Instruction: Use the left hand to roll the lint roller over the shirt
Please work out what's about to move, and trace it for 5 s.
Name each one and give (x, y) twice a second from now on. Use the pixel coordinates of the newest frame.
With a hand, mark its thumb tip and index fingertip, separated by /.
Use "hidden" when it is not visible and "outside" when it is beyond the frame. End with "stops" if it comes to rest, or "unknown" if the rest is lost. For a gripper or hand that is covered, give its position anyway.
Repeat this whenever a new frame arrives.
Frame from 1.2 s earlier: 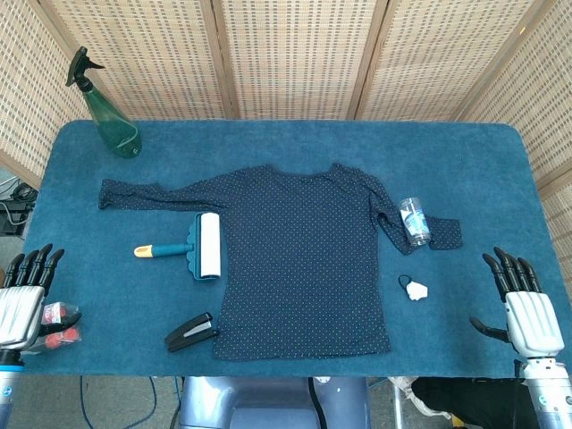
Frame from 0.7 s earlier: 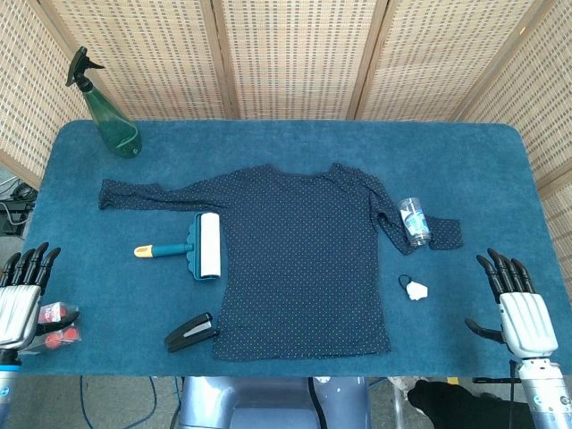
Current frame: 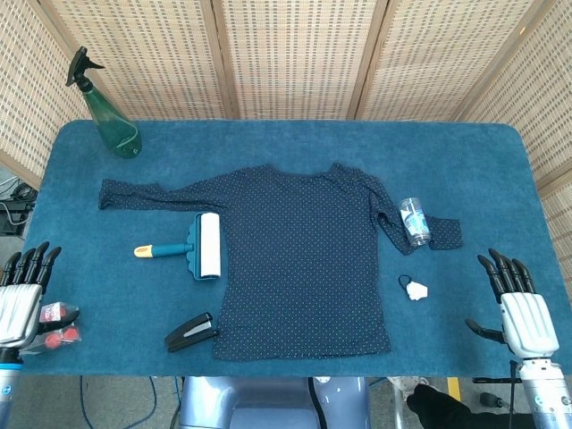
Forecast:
teal lint roller with white roll: (193, 247) (193, 247) (193, 247) (193, 247) (193, 247) (193, 247) (193, 246) (193, 242) (196, 234) (211, 234) (231, 236)
left robot hand: (79, 311)/(61, 247) (86, 285)/(72, 232) (104, 262)/(99, 226) (127, 256)/(124, 229) (146, 257)/(144, 234) (160, 258)/(158, 238) (166, 257)/(164, 241) (166, 253)/(163, 238) (166, 243)/(166, 228) (179, 240)/(182, 225) (201, 242)/(206, 227)
right robot hand: (466, 320)/(478, 256) (466, 320)/(479, 256) (465, 320)/(477, 256) (465, 319)/(478, 256) (466, 319)/(479, 255) (466, 319)/(479, 255) (464, 320)/(476, 257) (463, 320)/(476, 256) (468, 318)/(483, 254) (474, 316)/(490, 253) (476, 315)/(492, 252)

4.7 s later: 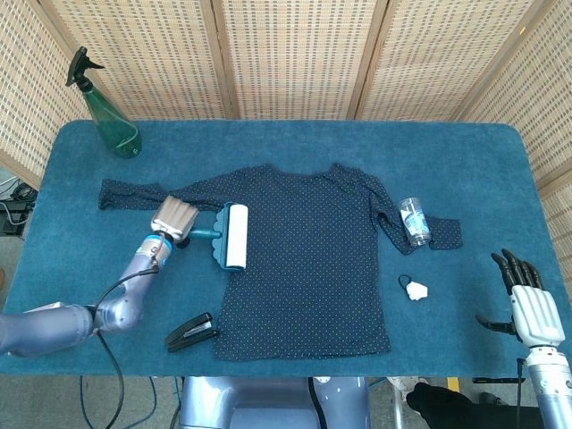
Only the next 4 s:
teal lint roller with white roll: (220, 236) (241, 237) (270, 240) (250, 238) (227, 233) (244, 237) (256, 241) (236, 238) (207, 233)
left robot hand: (189, 241)/(192, 227) (211, 242)/(217, 228) (241, 244)/(248, 231) (220, 244)/(227, 230) (197, 241)/(203, 225) (214, 245)/(221, 229) (226, 248)/(233, 233) (206, 247)/(211, 231) (176, 243)/(178, 227)
right robot hand: (476, 315)/(492, 253) (476, 315)/(492, 252) (473, 316)/(487, 254) (469, 319)/(480, 258) (462, 322)/(472, 260) (461, 324)/(470, 261) (462, 325)/(471, 262) (456, 329)/(462, 265) (447, 333)/(450, 270)

